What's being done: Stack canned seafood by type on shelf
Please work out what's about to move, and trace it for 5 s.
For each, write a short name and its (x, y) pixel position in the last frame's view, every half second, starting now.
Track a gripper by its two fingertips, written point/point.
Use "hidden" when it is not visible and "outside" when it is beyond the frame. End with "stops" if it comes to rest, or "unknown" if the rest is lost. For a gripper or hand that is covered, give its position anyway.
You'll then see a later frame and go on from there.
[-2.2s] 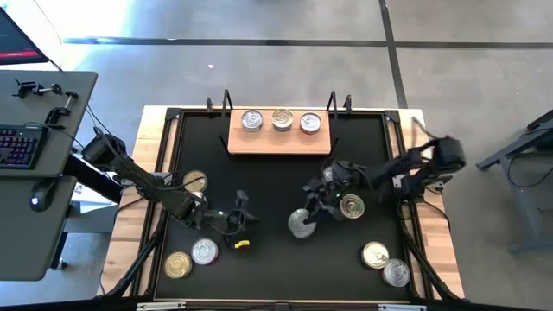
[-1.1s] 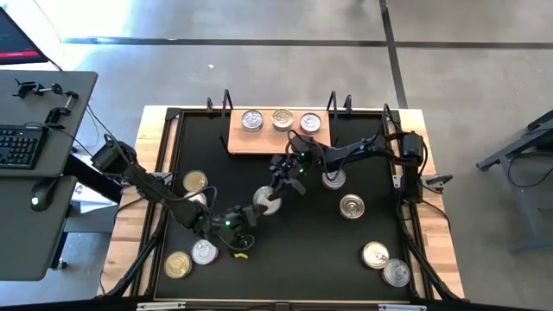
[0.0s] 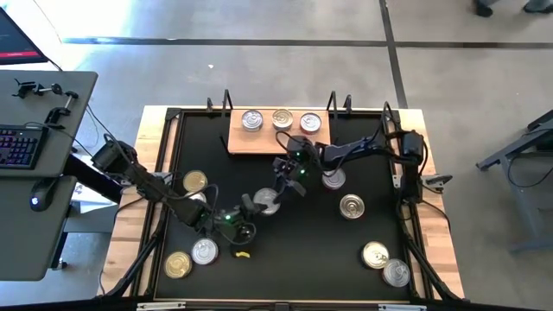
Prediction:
silver can: (267, 201) (249, 191) (248, 164) (250, 146) (249, 140) stops
dark gold can: (195, 182) (195, 182) (195, 182) (195, 182) (195, 182) (195, 182) (195, 182) (195, 182) (195, 182) (196, 176) (198, 156)
left gripper: (267, 206)/(265, 209) (252, 195)/(251, 199) (252, 166)/(251, 171) (254, 145)/(254, 151) (252, 139)/(256, 147) (254, 151)/(258, 158) (247, 174)/(249, 179) (212, 187)/(217, 192) (197, 196)/(207, 203) (191, 199)/(203, 208) (193, 198)/(205, 207)
right gripper: (274, 202)/(276, 198) (276, 196)/(279, 198) (283, 206)/(285, 209) (286, 209)/(288, 212) (286, 208)/(288, 212) (288, 205)/(290, 208) (306, 203)/(307, 206) stops

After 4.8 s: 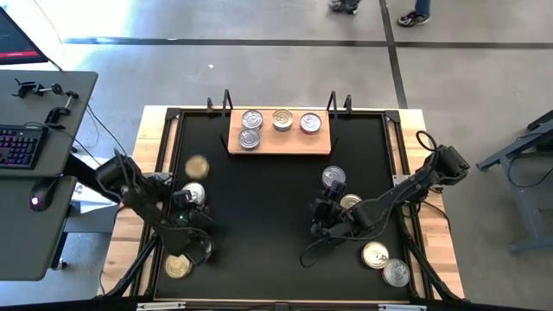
pale gold ring-pull can: (194, 194) (206, 200) (220, 201) (224, 200) (224, 199) (225, 197) (228, 196) (241, 198) (244, 198) (245, 198) (245, 192)
dark gold can: (197, 168) (200, 138) stops
left gripper: (189, 197)/(202, 204) (198, 200)/(210, 212) (213, 198)/(225, 210) (221, 197)/(230, 209) (220, 199)/(228, 210) (218, 199)/(229, 207) (218, 199)/(231, 206) (230, 201)/(242, 209) (236, 200)/(246, 208) (239, 199)/(249, 206) (236, 193)/(247, 203)

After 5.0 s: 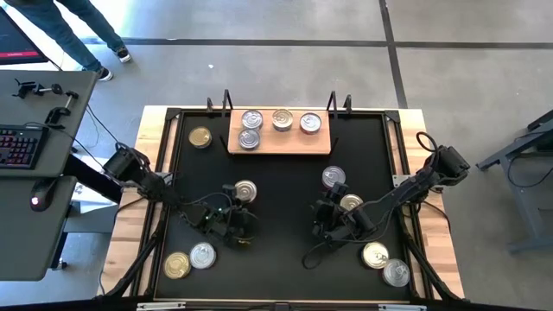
pale gold ring-pull can: (245, 192) (254, 195) (267, 173) (279, 150) (281, 144) stops
red can with silver lid: (334, 178) (334, 178) (334, 178) (334, 178) (334, 178) (334, 178) (334, 178) (334, 177) (327, 177) (304, 195) (296, 202)
left gripper: (236, 193)/(247, 203) (245, 194)/(252, 206) (257, 170)/(265, 183) (269, 146)/(277, 160) (268, 153)/(274, 163) (264, 166)/(267, 173) (254, 182)/(257, 187) (253, 179)/(256, 184) (253, 180)/(256, 185) (257, 185)/(259, 190) (274, 186)/(273, 200)
right gripper: (310, 206)/(312, 209) (312, 208)/(314, 212) (313, 209)/(314, 212) (314, 210)/(315, 213) (319, 209)/(320, 213) (326, 208)/(327, 213) (334, 194)/(329, 204) (334, 177)/(327, 186) (331, 178)/(322, 186) (307, 192)/(309, 199) (303, 198)/(307, 206)

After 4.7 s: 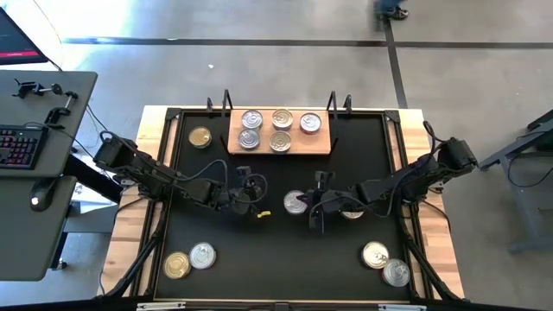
red can with silver lid: (296, 202) (296, 202) (298, 202) (300, 203) (302, 193) (304, 181) (306, 167) (305, 147) (307, 144) stops
left gripper: (258, 187)/(260, 192) (284, 185)/(282, 205) (299, 188)/(291, 211) (300, 191)/(294, 213) (290, 188)/(285, 208) (277, 185)/(273, 201) (264, 182)/(262, 195) (251, 182)/(252, 191) (251, 182)/(252, 191) (251, 182)/(252, 191) (250, 192)/(250, 200)
right gripper: (297, 198)/(303, 205) (307, 198)/(309, 207) (318, 212)/(317, 222) (314, 207)/(311, 217) (313, 195)/(309, 205) (314, 184)/(309, 192) (314, 170)/(308, 178) (309, 147)/(304, 155) (311, 144)/(305, 152) (313, 142)/(304, 149) (293, 156)/(292, 159)

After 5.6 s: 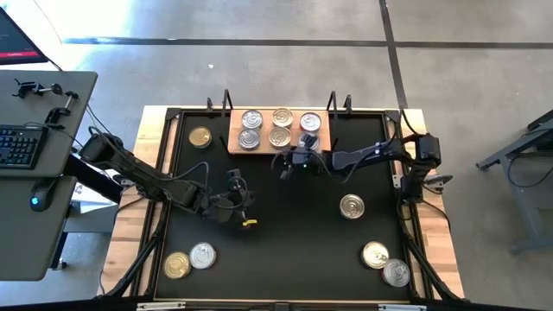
left gripper: (251, 193)/(251, 200) (252, 193)/(251, 200) (260, 194)/(259, 197) (262, 194)/(261, 197) (231, 208)/(232, 213) (220, 193)/(223, 199) (210, 173)/(216, 180) (205, 142)/(218, 148) (204, 137)/(217, 147) (202, 133)/(215, 147) (198, 132)/(211, 146)
right gripper: (286, 148)/(285, 151) (302, 192)/(301, 198) (344, 230)/(342, 243) (362, 238)/(357, 262) (329, 190)/(327, 225) (321, 191)/(321, 224) (314, 192)/(315, 223) stops

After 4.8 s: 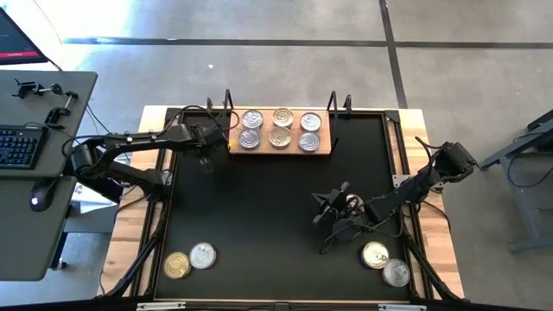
dark gold can: hidden hidden hidden hidden (224, 173) (236, 187) (242, 192) (242, 190) (247, 192) (251, 196) (254, 199)
left gripper: (199, 132)/(213, 146) (197, 131)/(208, 147) (200, 134)/(210, 150) (212, 143)/(213, 164) (225, 162)/(223, 184) (237, 177)/(235, 198) (241, 182)/(243, 202) (232, 186)/(241, 201) (236, 190)/(247, 204) (240, 193)/(250, 207) (244, 196)/(253, 210)

